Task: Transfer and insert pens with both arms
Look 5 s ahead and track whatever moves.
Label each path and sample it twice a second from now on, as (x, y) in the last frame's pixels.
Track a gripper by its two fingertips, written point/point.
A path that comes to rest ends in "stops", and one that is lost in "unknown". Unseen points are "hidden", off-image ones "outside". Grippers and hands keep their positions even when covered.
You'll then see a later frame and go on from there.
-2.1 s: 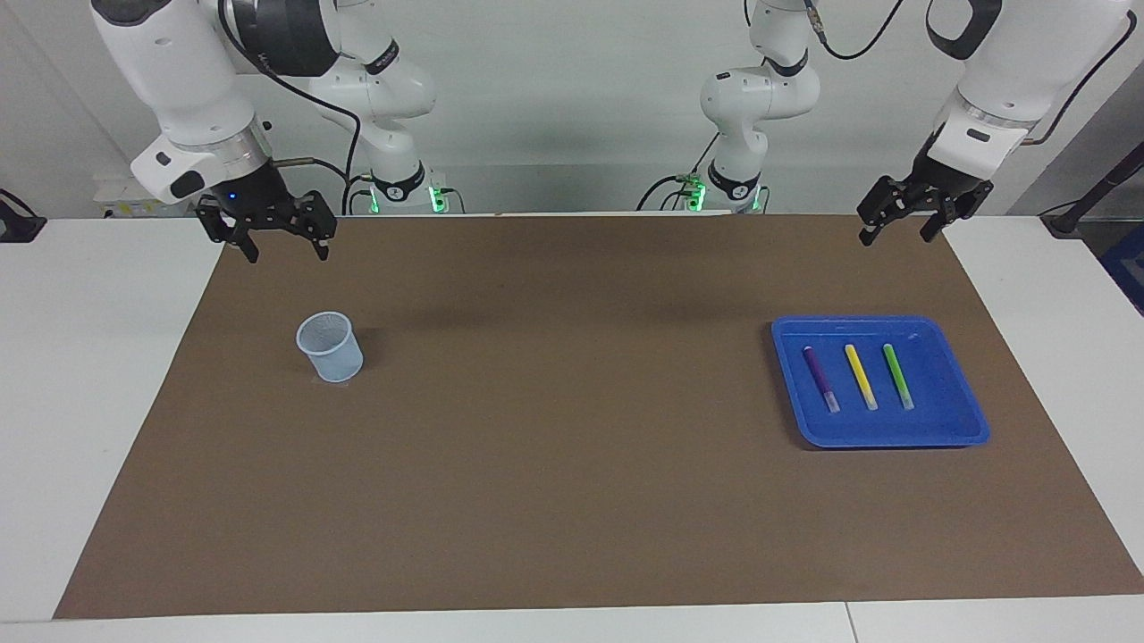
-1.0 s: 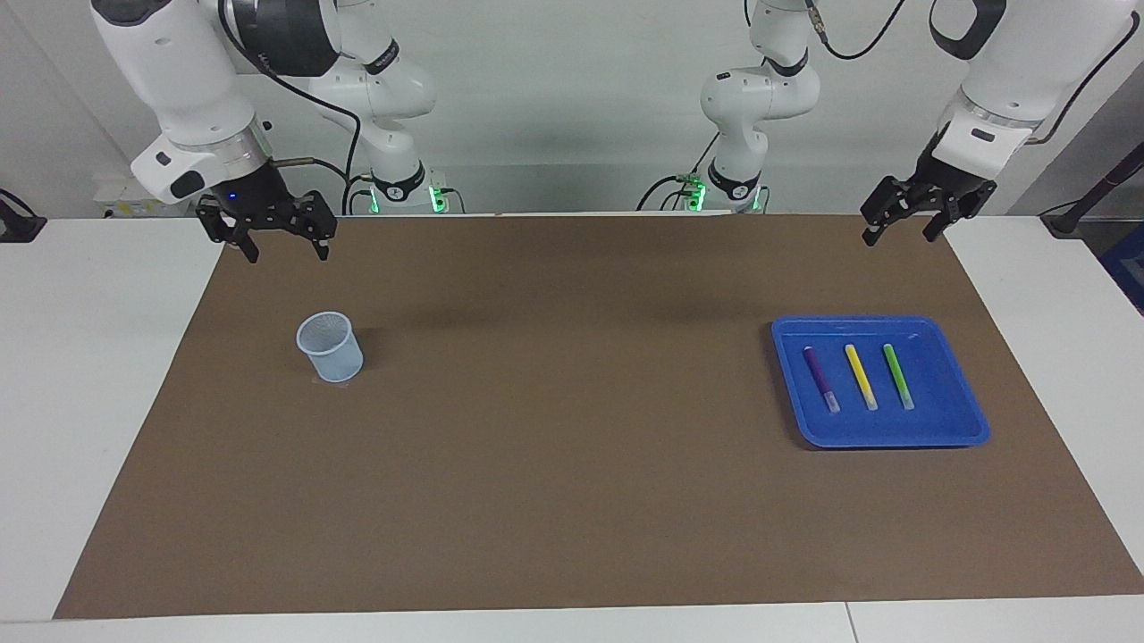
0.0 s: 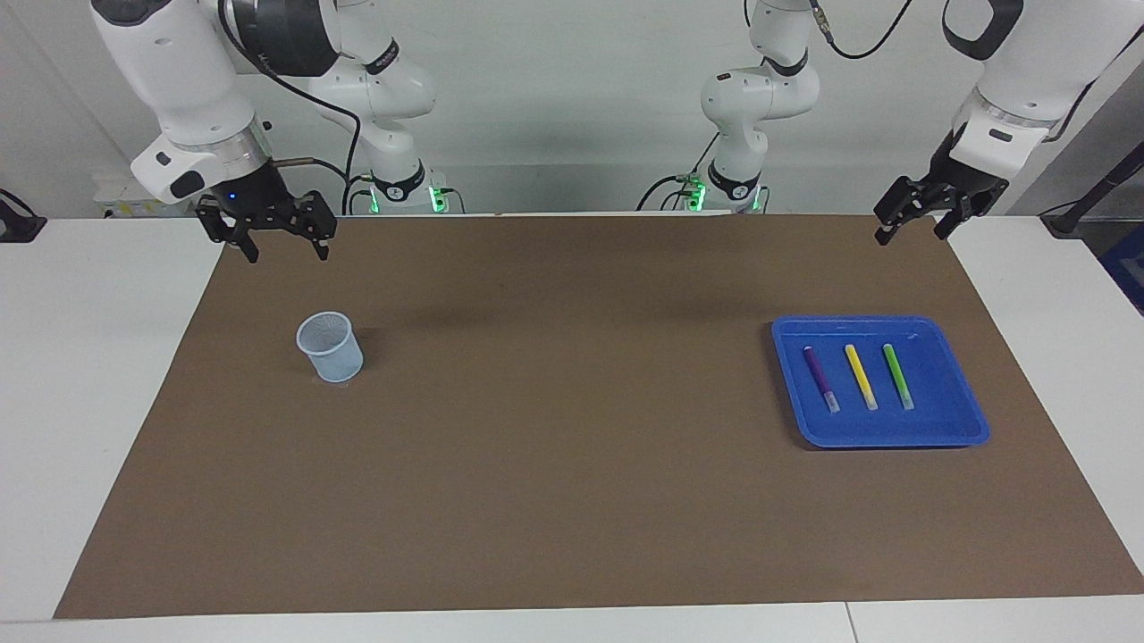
purple pen: (820, 379) (820, 379) (820, 379) (820, 379) (820, 379) (820, 379) (820, 379) (819, 380) (821, 375) (827, 362) (791, 351)
robot's left gripper: (882, 241)/(936, 235) (856, 268)/(907, 262) (827, 305)/(874, 299) (815, 344)/(859, 339) (803, 374)/(846, 369) (799, 383)/(835, 379) (803, 385)/(835, 381) (817, 386)/(824, 385) (820, 380)/(828, 379) (824, 365)/(830, 362) (767, 352)/(768, 347)
robot's right gripper: (258, 259)/(323, 256) (258, 259)/(323, 256) (258, 259)/(323, 256) (277, 259)/(342, 255) (299, 262)/(360, 255) (318, 264)/(376, 256) (346, 265)/(402, 256) (361, 261)/(416, 252) (375, 261)/(431, 247) (404, 264)/(458, 246) (465, 255)/(511, 242)

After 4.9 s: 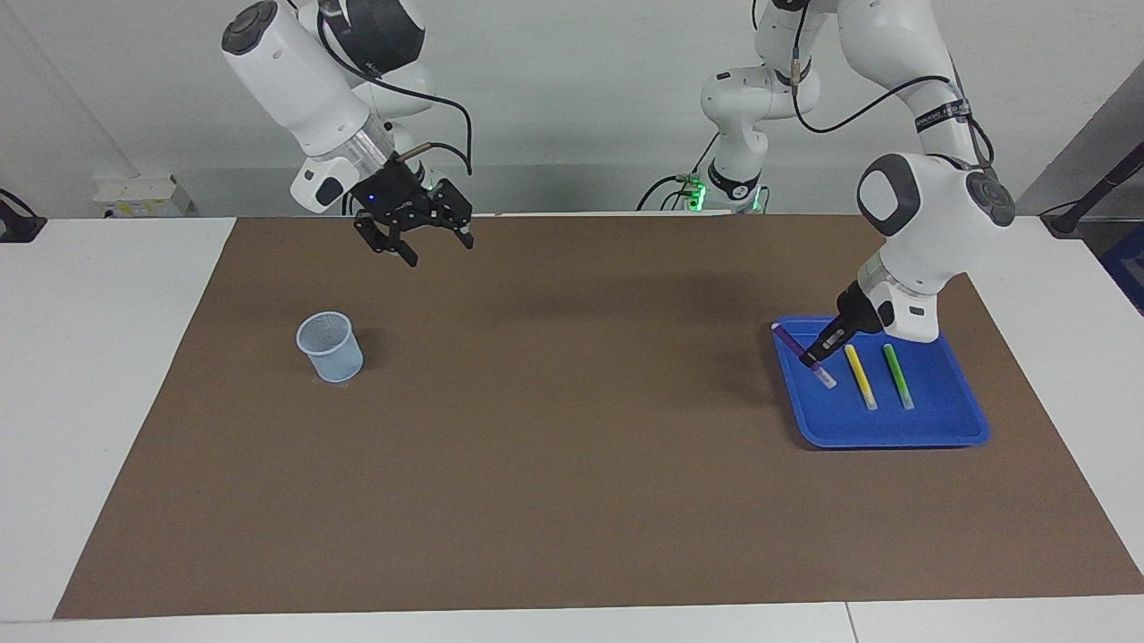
purple pen: (804, 355) (736, 334) (713, 313) (697, 294) (685, 283) (683, 281) (683, 280) (683, 280) (680, 283) (655, 295) (567, 298)
robot's left gripper: (780, 356)/(783, 350) (735, 336)/(734, 329) (707, 310)/(705, 302) (701, 297)/(698, 289) (690, 291)/(688, 283) (690, 289)/(688, 281) (689, 287)/(688, 279) (690, 288)/(688, 280) (691, 292)/(686, 271) (693, 285)/(691, 263) (748, 282)/(759, 273)
robot's right gripper: (447, 258)/(495, 244) (535, 242)/(579, 232) (596, 273)/(635, 265) (631, 280)/(669, 271) (652, 272)/(687, 263) (660, 277)/(682, 271) (658, 280)/(676, 276) (664, 280)/(672, 278) (662, 282)/(670, 280) (635, 297)/(644, 295) (568, 306)/(577, 303)

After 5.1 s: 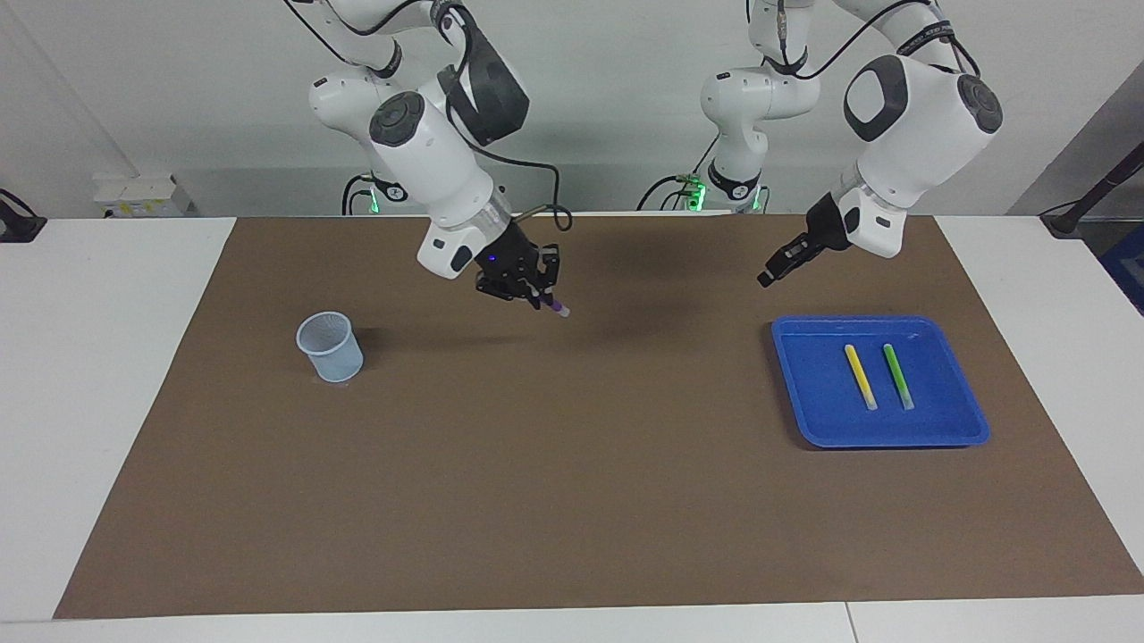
purple pen: (547, 298) (468, 292) (348, 308) (322, 324) (332, 332) (331, 347) stops
yellow pen: (860, 377) (860, 377) (860, 377) (860, 377) (860, 377) (860, 377) (860, 377) (863, 377) (863, 372) (861, 358) (842, 335)
robot's left gripper: (762, 283)/(775, 276) (834, 287)/(855, 286) (860, 319)/(885, 319) (865, 350)/(890, 350) (861, 374)/(886, 374) (858, 388)/(882, 387) (857, 392)/(879, 392) (864, 392)/(873, 393) (862, 385)/(871, 385) (864, 375)/(872, 374) (847, 351)/(853, 349)
robot's right gripper: (547, 306)/(556, 303) (399, 301)/(408, 297) (344, 311)/(352, 306) (313, 326)/(322, 320) (329, 326)/(338, 321) (318, 329)/(349, 312) (342, 329)/(372, 311) (366, 325)/(396, 309) (381, 321)/(417, 306) (402, 316)/(437, 303) (415, 311)/(452, 300)

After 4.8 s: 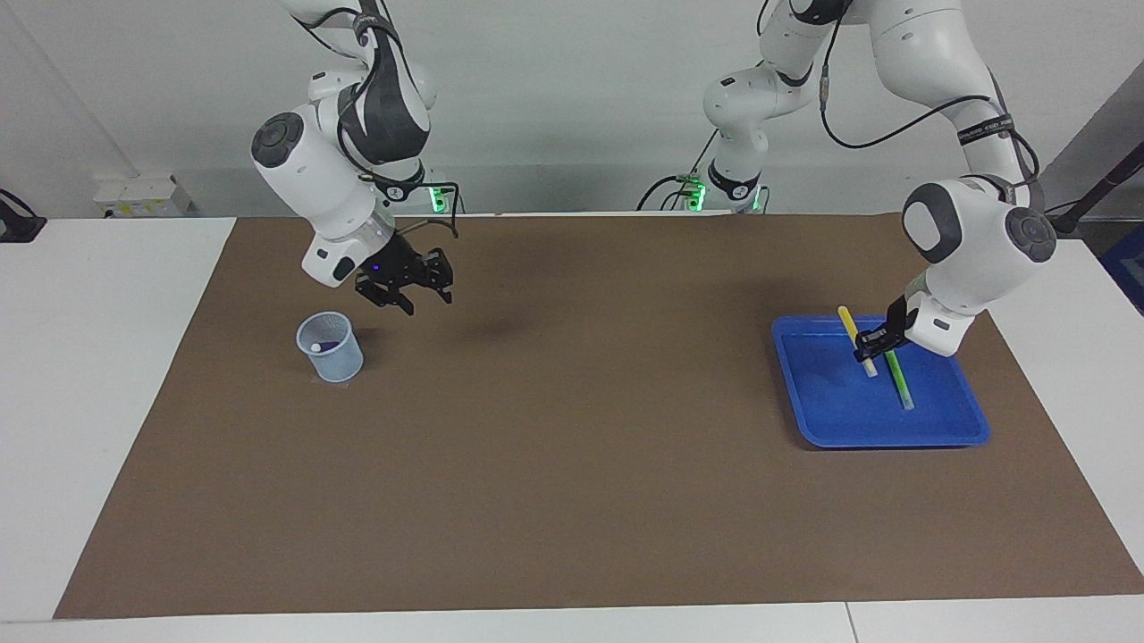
yellow pen: (856, 341) (815, 323) (778, 315) (724, 313) (699, 293) (686, 279) stops
robot's left gripper: (860, 359)/(868, 357) (824, 341)/(828, 336) (791, 334)/(790, 327) (735, 329)/(733, 321) (699, 305)/(697, 296) (697, 290)/(696, 282) stops
robot's right gripper: (414, 312)/(449, 301) (437, 309)/(474, 296) (525, 286)/(561, 275) (575, 277)/(618, 262) (633, 275)/(678, 255) (649, 287)/(687, 272) (660, 279)/(697, 264) (663, 281)/(692, 270) (666, 282)/(686, 274) (669, 279)/(689, 272) (675, 277)/(685, 273)

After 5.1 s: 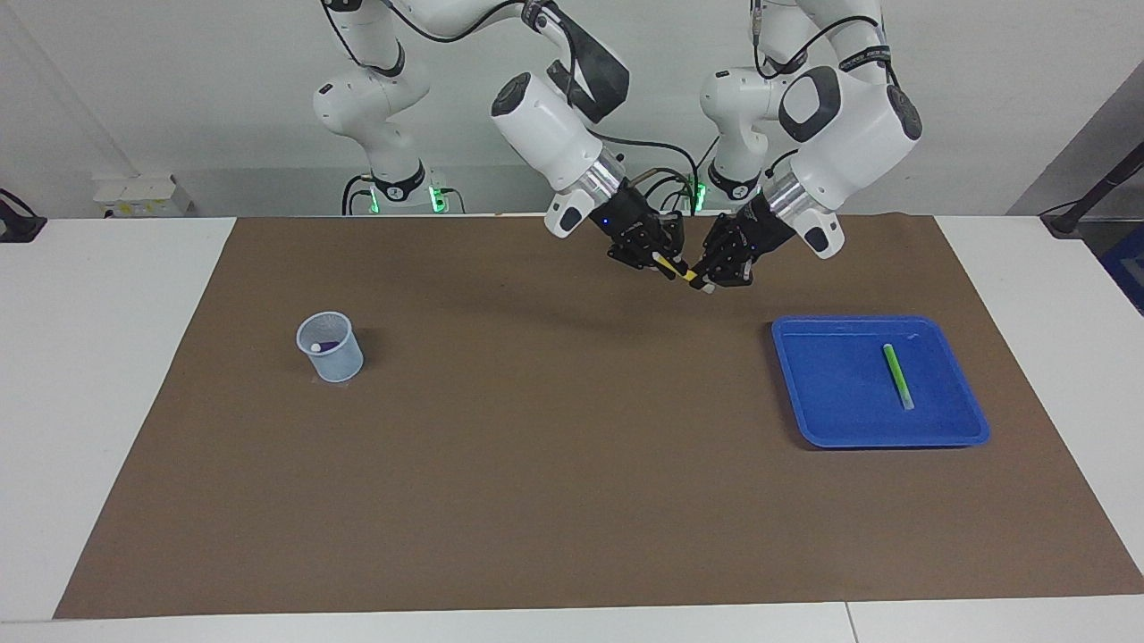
yellow pen: (683, 273) (683, 273) (678, 275) (613, 292) (534, 302) (381, 289) (331, 302) (321, 321) (321, 325) (337, 339) (333, 336)
robot's left gripper: (695, 287)/(693, 279) (695, 287)/(693, 279) (698, 292)/(693, 269) (700, 289)/(699, 268) (753, 273)/(769, 264) (830, 270)/(854, 270) (885, 287)/(911, 289) (896, 322)/(922, 324) (889, 350)/(915, 353) (887, 364)/(912, 367) (892, 376)/(918, 379)
robot's right gripper: (675, 277)/(685, 273) (676, 276)/(685, 273) (671, 278)/(680, 275) (610, 304)/(620, 300) (504, 307)/(514, 303) (357, 293)/(368, 287) (329, 323)/(340, 317) (317, 330)/(327, 324) (320, 331)/(329, 325) (305, 335)/(342, 312) (309, 335)/(357, 304)

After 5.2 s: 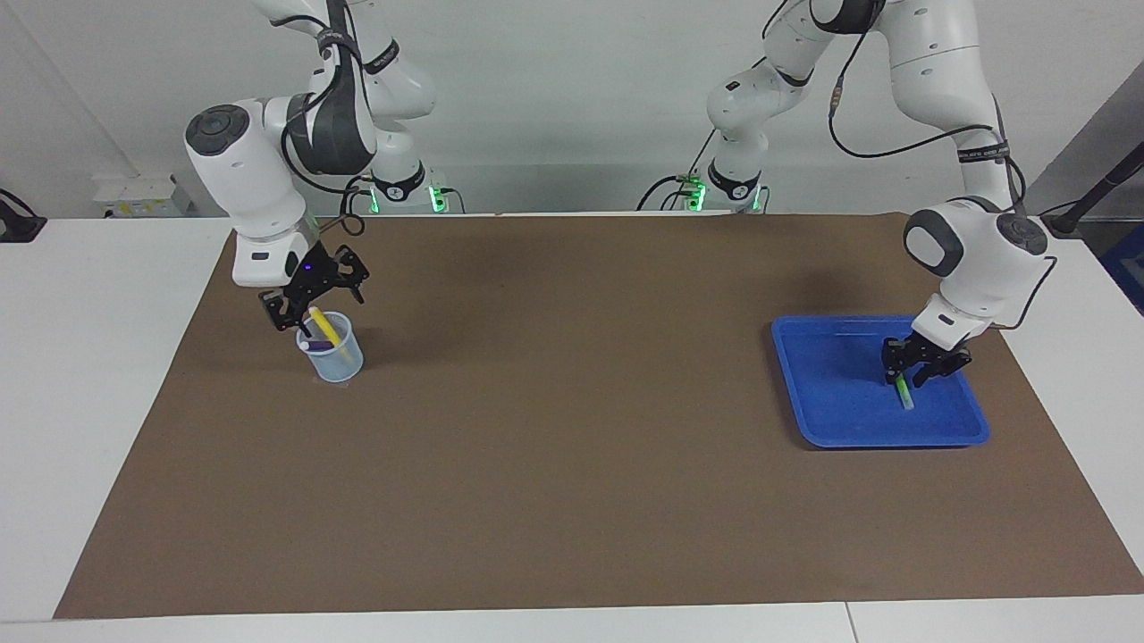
green pen: (897, 375) (896, 375) (899, 368) (889, 352) (841, 329) (796, 311) (755, 296) (702, 270) (676, 264) stops
robot's left gripper: (892, 381)/(917, 384) (897, 385)/(906, 386) (896, 380)/(904, 381) (885, 358)/(893, 357) (836, 337)/(841, 333) (785, 320)/(787, 313) (737, 292)/(737, 284) (709, 282)/(708, 274) (684, 276)/(683, 268) stops
robot's right gripper: (310, 335)/(358, 304) (309, 333)/(358, 303) (316, 333)/(365, 303) (320, 330)/(370, 302) (379, 313)/(428, 289) (461, 292)/(507, 273) (548, 279)/(593, 262) (604, 256)/(649, 237) (638, 263)/(683, 243) (641, 273)/(683, 256) (646, 270)/(683, 256)

